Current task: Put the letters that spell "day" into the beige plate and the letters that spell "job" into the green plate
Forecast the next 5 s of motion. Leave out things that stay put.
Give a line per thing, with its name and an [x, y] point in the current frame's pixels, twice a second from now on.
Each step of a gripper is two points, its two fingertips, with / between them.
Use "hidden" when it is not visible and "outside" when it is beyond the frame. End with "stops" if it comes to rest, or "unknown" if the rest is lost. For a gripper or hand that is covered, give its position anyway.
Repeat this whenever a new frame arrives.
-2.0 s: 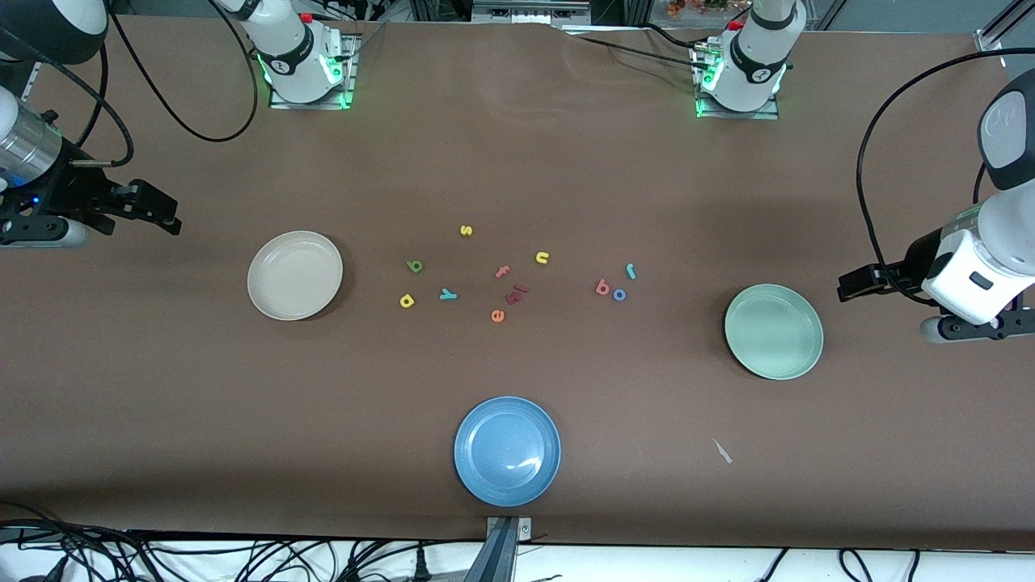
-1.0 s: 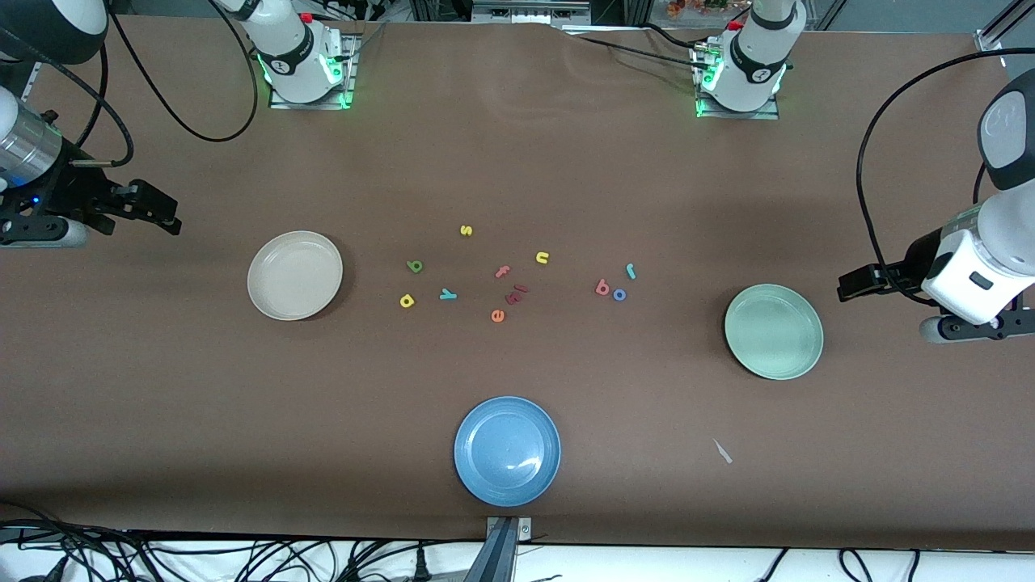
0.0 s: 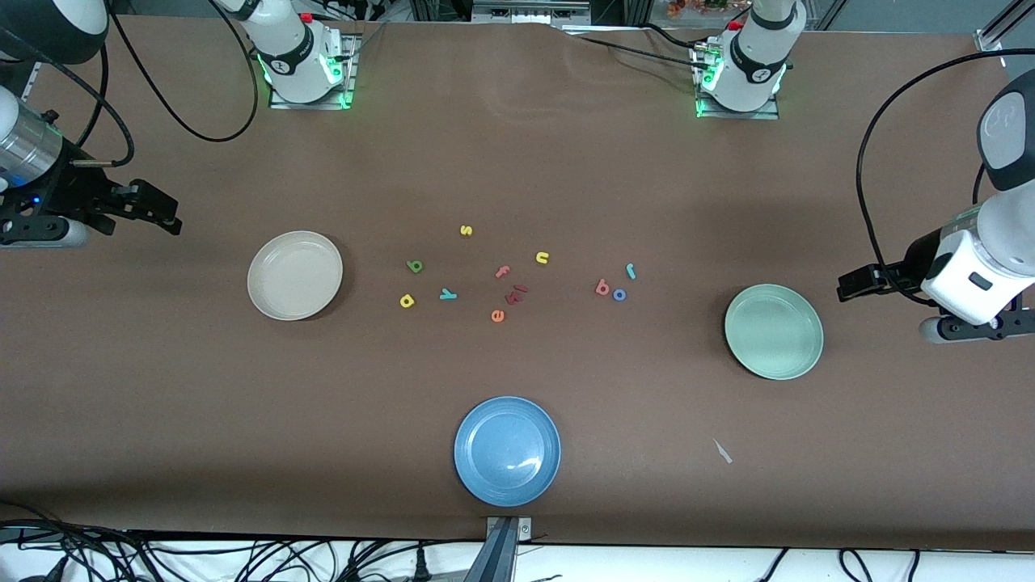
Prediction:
robot's left gripper: [841, 294]/[900, 289] [838, 296]/[896, 290] [835, 297]/[893, 291] [827, 298]/[884, 293] [799, 300]/[854, 296] [760, 301]/[811, 298] [755, 302]/[807, 299] [771, 305]/[823, 300] [776, 302]/[828, 298] [773, 295]/[825, 292] [753, 282]/[804, 280]
robot's right gripper: [116, 229]/[177, 229] [116, 230]/[177, 229] [116, 230]/[177, 229] [118, 230]/[179, 230] [118, 230]/[178, 230] [118, 230]/[178, 230] [118, 230]/[178, 230] [118, 230]/[178, 230] [118, 230]/[178, 230] [118, 230]/[179, 230] [142, 237]/[200, 236]

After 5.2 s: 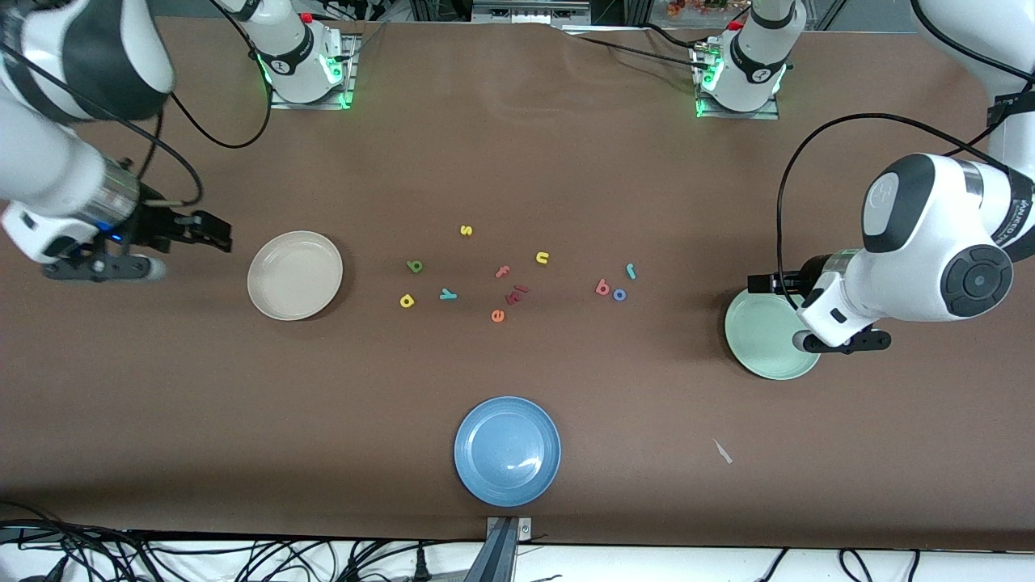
teal letter j: [631, 270] [631, 270] [631, 270] [631, 270] hidden hidden hidden [731, 293] hidden hidden hidden
robot's left gripper: [752, 283]/[802, 281] [724, 292]/[771, 287] [655, 290]/[697, 284] [628, 275]/[658, 270] [617, 273]/[642, 268] [619, 276]/[640, 273] [629, 276]/[633, 275] [687, 294]/[690, 293] [802, 316]/[806, 316] [794, 338]/[800, 337] [768, 351]/[804, 342]
robot's right gripper: [171, 247]/[227, 247] [295, 286]/[342, 297] [361, 301]/[386, 317] [390, 301]/[412, 319] [393, 293]/[414, 311] [395, 293]/[412, 308] [402, 298]/[410, 306] [362, 299]/[372, 306] [295, 267]/[306, 274] [290, 251]/[309, 262] [306, 245]/[343, 266]

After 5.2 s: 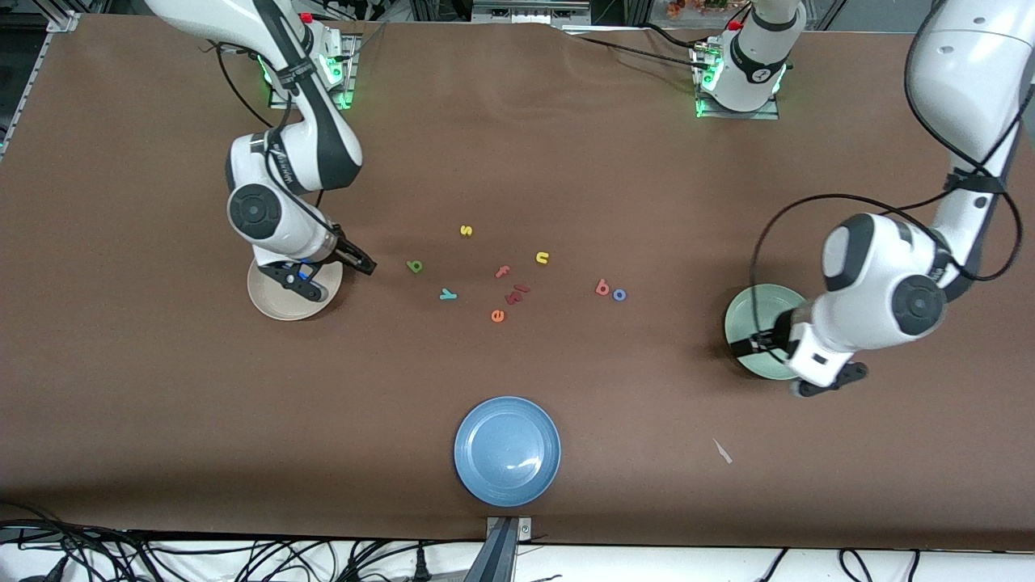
green letter a: [414, 265] hidden hidden hidden hidden hidden hidden [278, 280] stops
robot's left gripper: [729, 349]/[770, 336] [634, 328]/[673, 315] [615, 315]/[646, 298] [615, 308]/[639, 282] [613, 318]/[631, 288] [607, 309]/[621, 282] [612, 300]/[617, 291] [656, 311]/[663, 302] [764, 319]/[772, 312] [758, 321]/[771, 312] [708, 331]/[740, 307]
robot's right gripper: [330, 244]/[366, 265] [374, 250]/[402, 278] [398, 251]/[423, 277] [407, 263]/[418, 274] [393, 265]/[404, 275] [299, 274]/[312, 282] [262, 276]/[282, 286] [313, 266]/[349, 287] [398, 260]/[431, 287] [423, 280]/[453, 304] [442, 286]/[462, 303]

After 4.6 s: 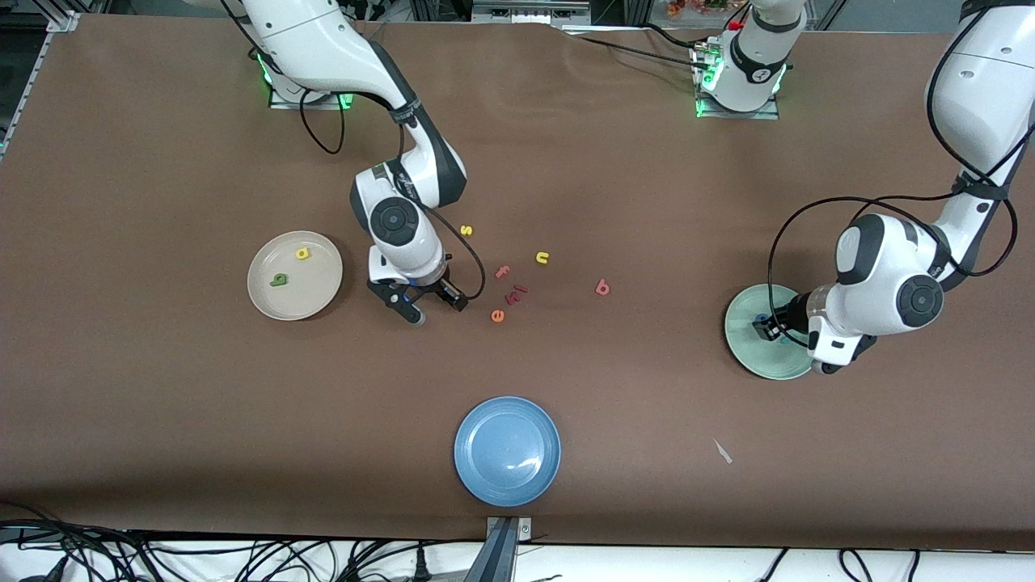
teal letter y: hidden [448, 294] [448, 294] hidden hidden hidden [314, 291] stops
robot's left gripper: [756, 325]/[773, 314] [690, 327]/[722, 302] [595, 301]/[628, 278] [580, 299]/[611, 280] [582, 293]/[613, 279] [588, 290]/[614, 279] [595, 289]/[607, 284] [638, 305]/[650, 299] [756, 307]/[768, 302] [742, 300]/[754, 296] [745, 320]/[766, 310]
robot's right gripper: [427, 281]/[456, 304] [445, 289]/[461, 302] [446, 295]/[457, 304] [371, 298]/[386, 307] [308, 285]/[323, 291] [293, 280]/[329, 294] [266, 269]/[315, 279] [190, 258]/[251, 254] [171, 257]/[233, 250] [116, 229]/[178, 223] [105, 212]/[166, 208]

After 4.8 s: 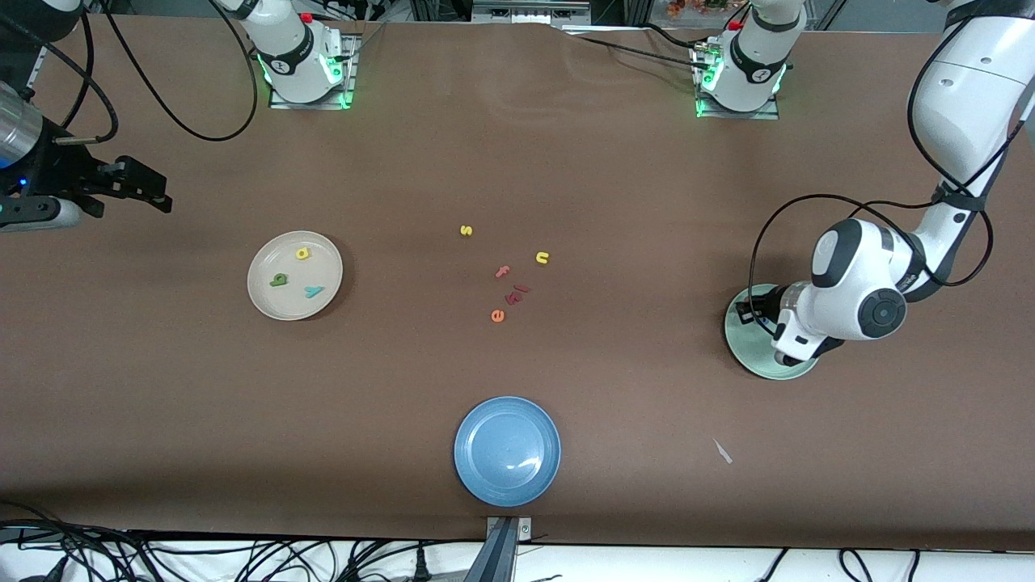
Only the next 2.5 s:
robot's left gripper: [739, 305]/[752, 300] [772, 354]/[809, 335] [823, 343]/[872, 329] [840, 325]/[896, 314] [832, 321]/[890, 310] [867, 313]/[924, 304]

